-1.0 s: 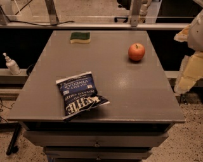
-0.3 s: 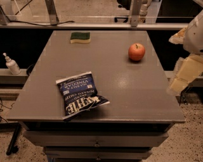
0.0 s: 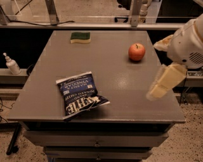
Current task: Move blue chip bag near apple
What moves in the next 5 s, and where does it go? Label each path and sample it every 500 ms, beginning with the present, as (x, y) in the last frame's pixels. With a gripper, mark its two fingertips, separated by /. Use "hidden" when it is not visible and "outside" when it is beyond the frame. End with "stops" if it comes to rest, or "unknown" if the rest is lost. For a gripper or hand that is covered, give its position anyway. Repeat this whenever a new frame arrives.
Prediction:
blue chip bag: (80, 96) (80, 96) (80, 96) (79, 96) (77, 97) (79, 95) (87, 93) (106, 86) (129, 80) (145, 78) (153, 77)
robot gripper: (154, 46)/(149, 98) (127, 59)/(117, 110) (108, 71)/(95, 123) (100, 84)/(89, 129) (93, 97)/(86, 120) (96, 97)/(93, 107) (101, 95)/(100, 100) (121, 87)/(120, 92) (145, 79)/(143, 84) (163, 77)/(162, 82) (171, 77)/(170, 82)

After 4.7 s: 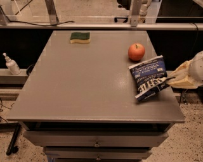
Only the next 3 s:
blue chip bag: (150, 78) (154, 76) (153, 75) (152, 74) (153, 75) (154, 76) (154, 76)
robot gripper: (167, 77)/(167, 82) (172, 78)/(171, 83) (171, 77)/(170, 82) (168, 75)/(167, 80) (171, 74)/(170, 85) (177, 71)/(176, 96) (191, 63)/(188, 111)

